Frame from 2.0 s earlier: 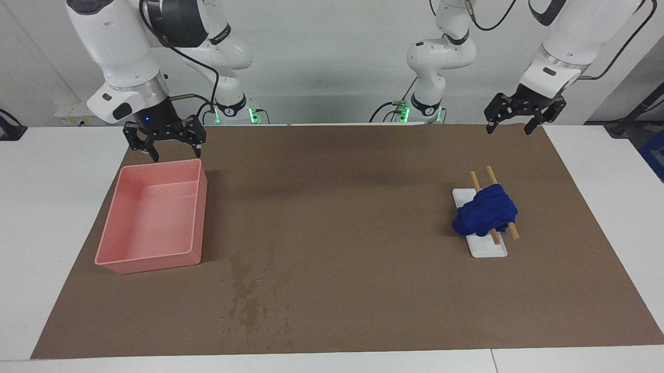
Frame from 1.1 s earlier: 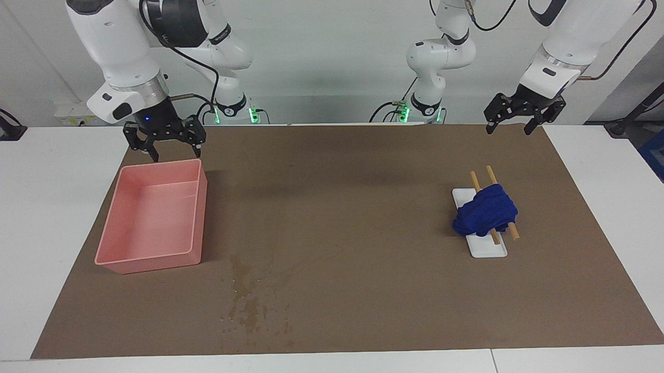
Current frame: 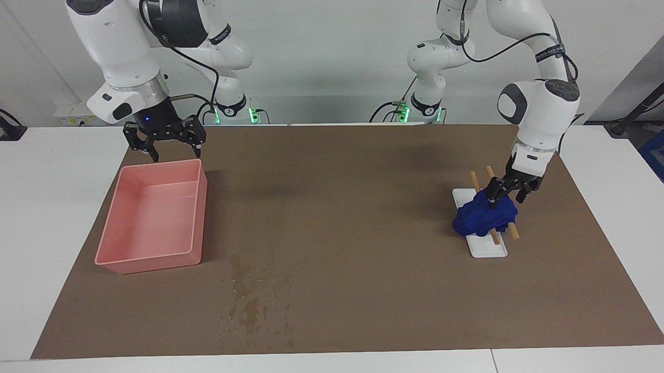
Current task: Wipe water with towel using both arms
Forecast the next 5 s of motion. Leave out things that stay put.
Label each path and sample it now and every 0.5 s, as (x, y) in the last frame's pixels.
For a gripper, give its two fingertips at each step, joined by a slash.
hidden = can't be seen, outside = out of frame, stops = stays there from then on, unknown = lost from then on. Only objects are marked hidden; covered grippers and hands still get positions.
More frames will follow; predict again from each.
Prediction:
blue towel: (486, 212) (486, 213) (492, 208) (479, 194) (428, 175) (374, 170) (344, 165) (328, 159) (329, 158) (328, 156) (321, 154)
robot's left gripper: (494, 207)/(520, 202) (503, 208)/(511, 206) (509, 202)/(513, 201) (503, 186)/(502, 184) (445, 167)/(443, 164) (394, 166)/(392, 162) (356, 154)/(354, 151) (338, 147)/(336, 144) (340, 147)/(338, 144) (340, 146)/(337, 142) (363, 153)/(357, 138)
robot's right gripper: (159, 160)/(198, 156) (159, 160)/(198, 156) (150, 159)/(188, 156) (176, 165)/(210, 164) (234, 166)/(254, 172) (298, 158)/(305, 171) (324, 151)/(324, 169) (342, 147)/(345, 165) (346, 155)/(348, 163) (346, 155)/(347, 157) (342, 148)/(344, 150)

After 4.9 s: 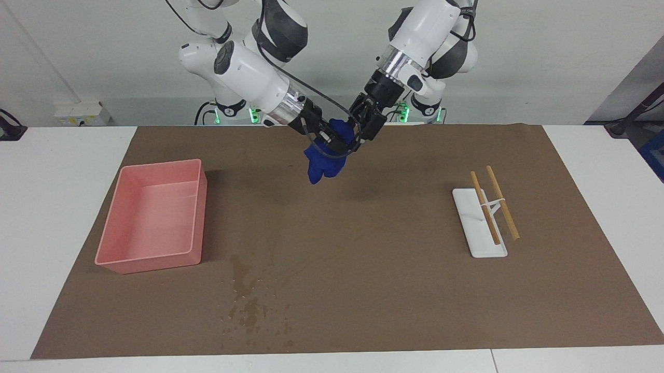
blue towel: (329, 151) (263, 179) (244, 227) (236, 272) (249, 293) (246, 304) (245, 311) (245, 308) (240, 285) (238, 256) (243, 245)
robot's left gripper: (356, 151)/(349, 137) (433, 170)/(434, 158) (469, 178)/(493, 170) (481, 160)/(516, 158) (483, 158)/(518, 157) (483, 158)/(517, 157) (486, 158)/(520, 157) (483, 158)/(518, 157) (481, 159)/(516, 158) (483, 152)/(518, 151) (483, 142)/(518, 141)
robot's right gripper: (345, 148)/(347, 151) (278, 167)/(282, 167) (257, 214)/(261, 214) (238, 262)/(243, 260) (250, 284)/(254, 283) (252, 290)/(257, 288) (251, 297)/(256, 296) (249, 291)/(254, 289) (247, 263)/(249, 262) (239, 235)/(241, 234) (246, 226)/(249, 226)

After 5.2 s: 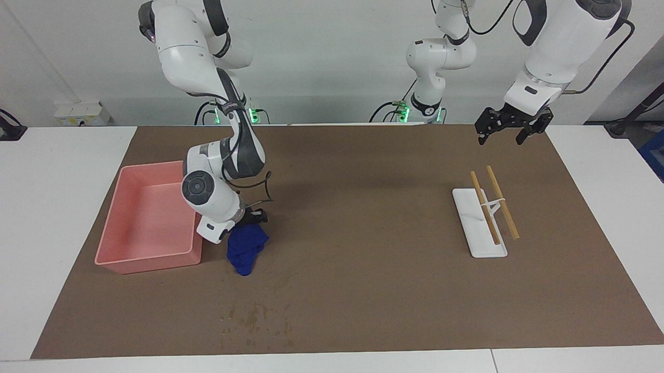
blue towel: (246, 247) (238, 266) (233, 270) (239, 245) (223, 210) (186, 178) (142, 205) (153, 222) (164, 228) stops
robot's right gripper: (250, 227)/(252, 227) (240, 249)/(242, 249) (229, 261)/(231, 260) (248, 229)/(250, 228) (248, 183)/(249, 183) (197, 158)/(199, 158) (135, 198)/(138, 197) (127, 202)/(151, 193) (92, 154)/(136, 143) (130, 124)/(172, 117) (145, 121)/(185, 117)

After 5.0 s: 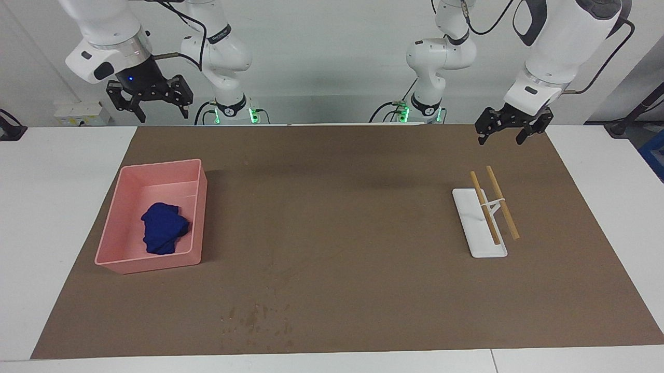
robot's right gripper: (146, 121)/(186, 117) (163, 117)/(202, 114) (165, 116)/(204, 112) (151, 125)/(191, 122) (154, 133)/(195, 129) (158, 130)/(198, 125) (156, 128)/(195, 124) (155, 129)/(194, 126) (157, 127)/(196, 123) (155, 126)/(194, 123) (148, 132)/(187, 129)

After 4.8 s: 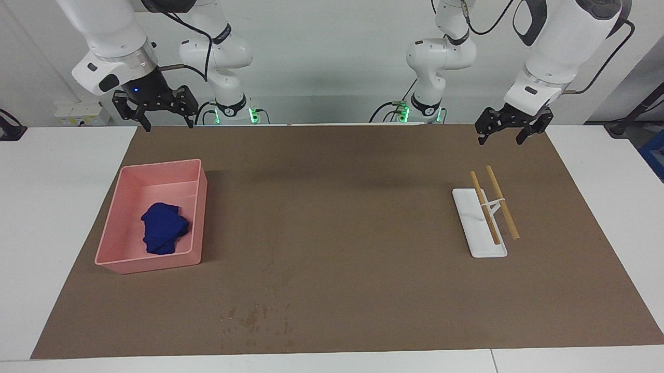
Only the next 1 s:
robot's right gripper: (152, 130)/(191, 126) (140, 135)/(180, 133) (139, 135)/(179, 133)

